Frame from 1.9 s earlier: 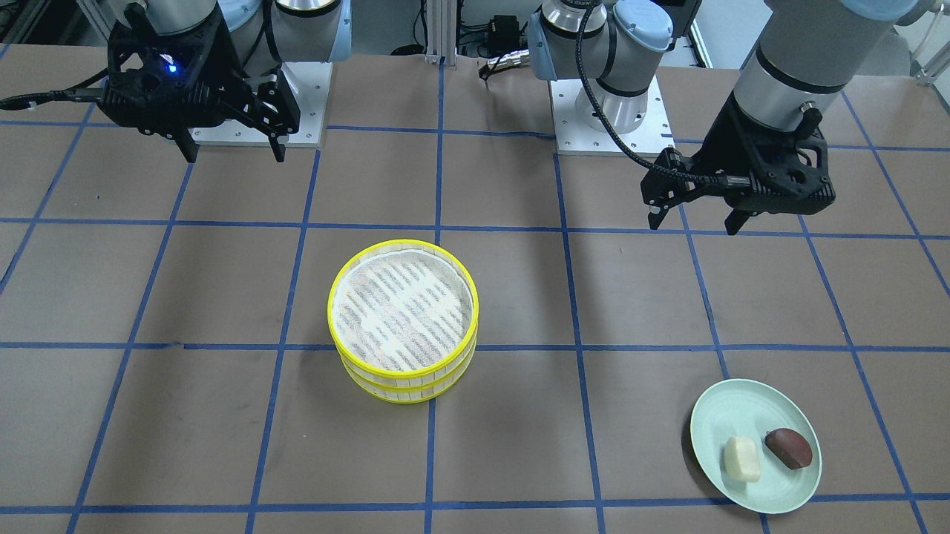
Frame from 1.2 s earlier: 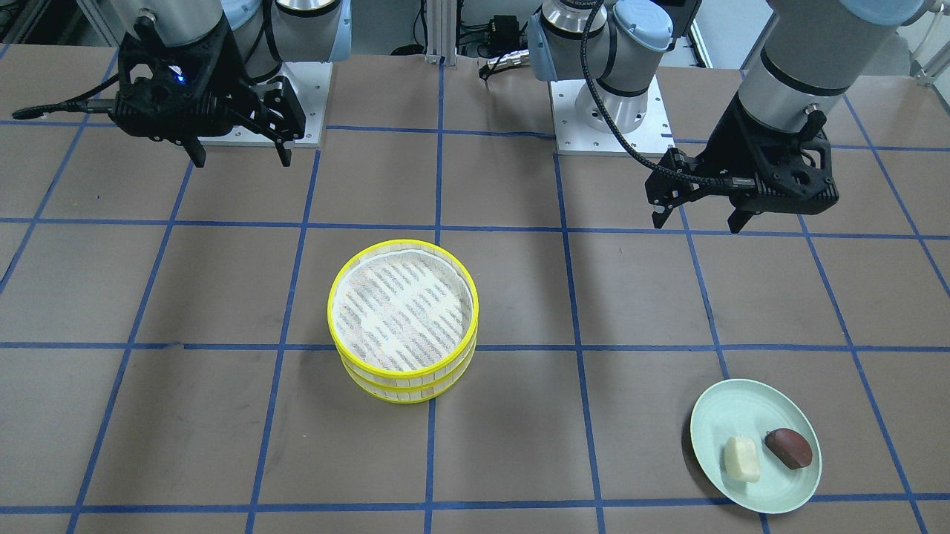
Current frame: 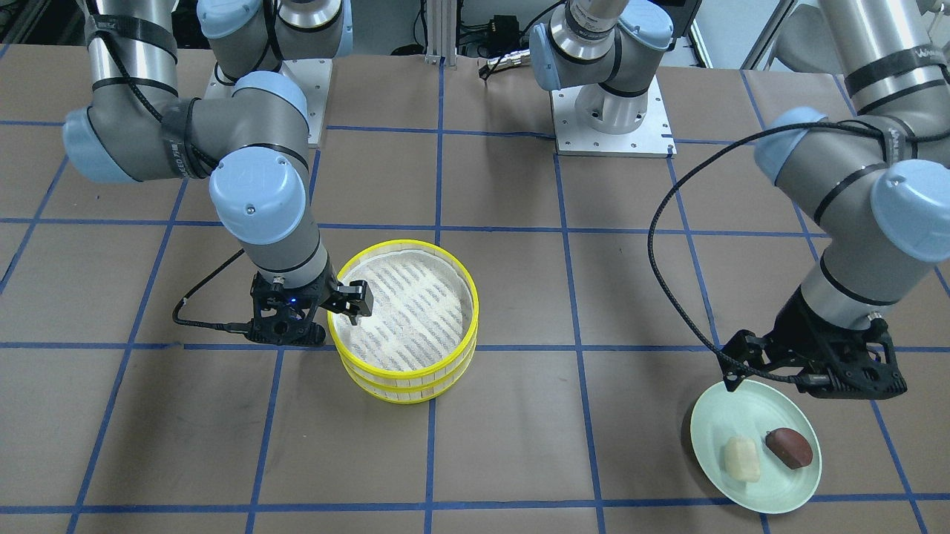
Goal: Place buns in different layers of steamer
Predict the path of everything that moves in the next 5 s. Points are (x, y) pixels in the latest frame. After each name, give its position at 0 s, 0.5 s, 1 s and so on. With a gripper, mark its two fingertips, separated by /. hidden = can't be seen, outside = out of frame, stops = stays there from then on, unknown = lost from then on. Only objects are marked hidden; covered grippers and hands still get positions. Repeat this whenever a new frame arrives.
yellow-rimmed steamer layer: (404, 314) (397, 295) (391, 276) (324, 235) (245, 196) (223, 189) (193, 189) (141, 196) (138, 197) (135, 197) (200, 228)
white bun: (741, 458) (741, 458) (741, 458) (745, 460) (717, 451) (617, 415) (482, 362) (411, 319) hidden hidden hidden
robot's left gripper: (794, 386)/(729, 385) (788, 438)/(732, 437) (774, 461)/(726, 458) (756, 465)/(731, 463) (743, 461)/(736, 461) (616, 416)/(611, 417) (473, 359)/(468, 359) (408, 316)/(403, 316) (404, 308)/(378, 308) (429, 314)/(372, 310) (447, 328)/(389, 325)
robot's right gripper: (352, 316)/(295, 312) (337, 322)/(321, 321) (325, 302)/(319, 302) (250, 218)/(243, 218) (146, 189)/(138, 189) (142, 184)/(134, 185) (114, 182)/(106, 182) (49, 188)/(41, 188) (35, 189)/(28, 189) (51, 190)/(44, 190) (110, 215)/(103, 215)

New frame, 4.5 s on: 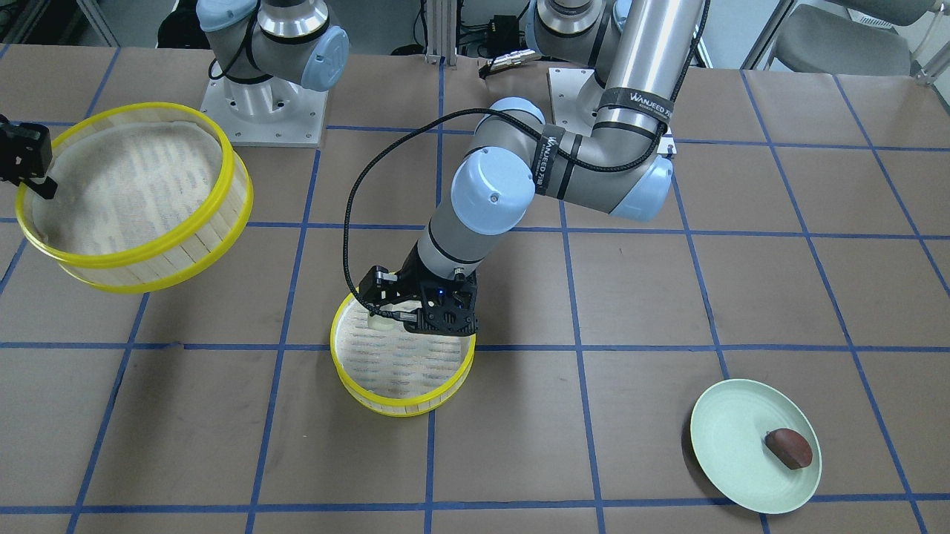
yellow-rimmed steamer layer: (135, 197) (206, 230) (277, 263) (349, 297) (394, 317) (399, 321) stops
brown bun: (788, 448) (788, 448) (788, 448) (788, 448) (788, 448) (788, 448) (788, 448) (790, 450) (771, 445) (696, 416) (562, 364)
robot's left gripper: (431, 316)/(374, 312) (447, 329)/(390, 326) (501, 361)/(442, 359) (687, 412)/(625, 404) (781, 426)/(718, 414) (816, 449)/(754, 430) (819, 455)/(760, 433) (798, 453)/(774, 444) (797, 451)/(783, 447) (710, 415)/(700, 415) (567, 358)/(558, 359)
robot's right gripper: (53, 191)/(46, 191) (119, 219)/(112, 219) (203, 261)/(196, 262) (263, 294)/(257, 294) (325, 312)/(319, 312) (327, 320)/(321, 320) (331, 322)/(325, 322) (333, 320)/(324, 320) (311, 265)/(257, 264) (275, 178)/(194, 174) (283, 153)/(206, 151)

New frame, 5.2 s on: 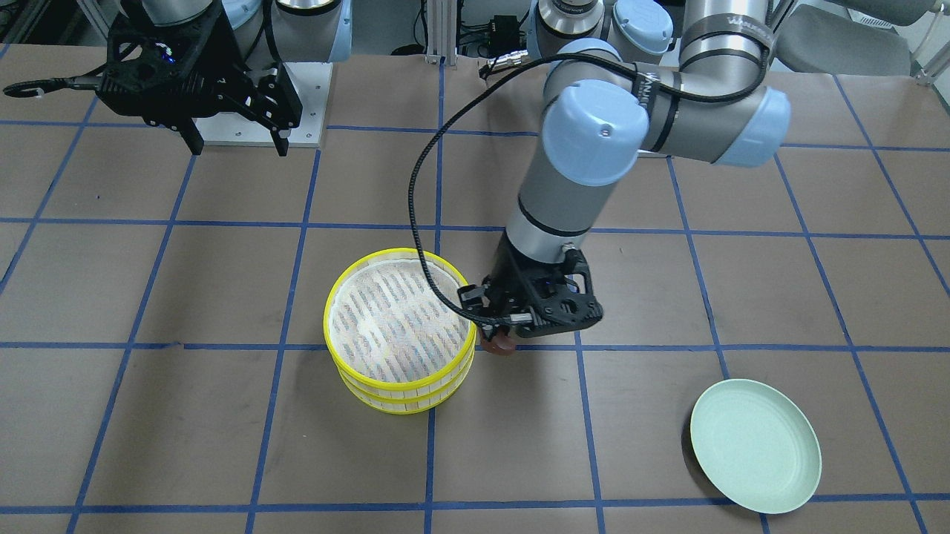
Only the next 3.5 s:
brown bun: (500, 340) (419, 306) (421, 304) (432, 305) stops
robot's left gripper: (498, 334)/(489, 336) (415, 298)/(406, 299) (415, 295)/(387, 296) (435, 292)/(374, 292) (536, 314)/(470, 310) (656, 277)/(586, 272) (681, 210)/(609, 201) (683, 190)/(612, 182)
robot's right gripper: (281, 156)/(204, 154) (277, 174)/(197, 174) (275, 180)/(196, 180) (273, 177)/(194, 176) (271, 179)/(192, 177) (266, 179)/(187, 176) (261, 174)/(180, 171) (262, 165)/(181, 161)

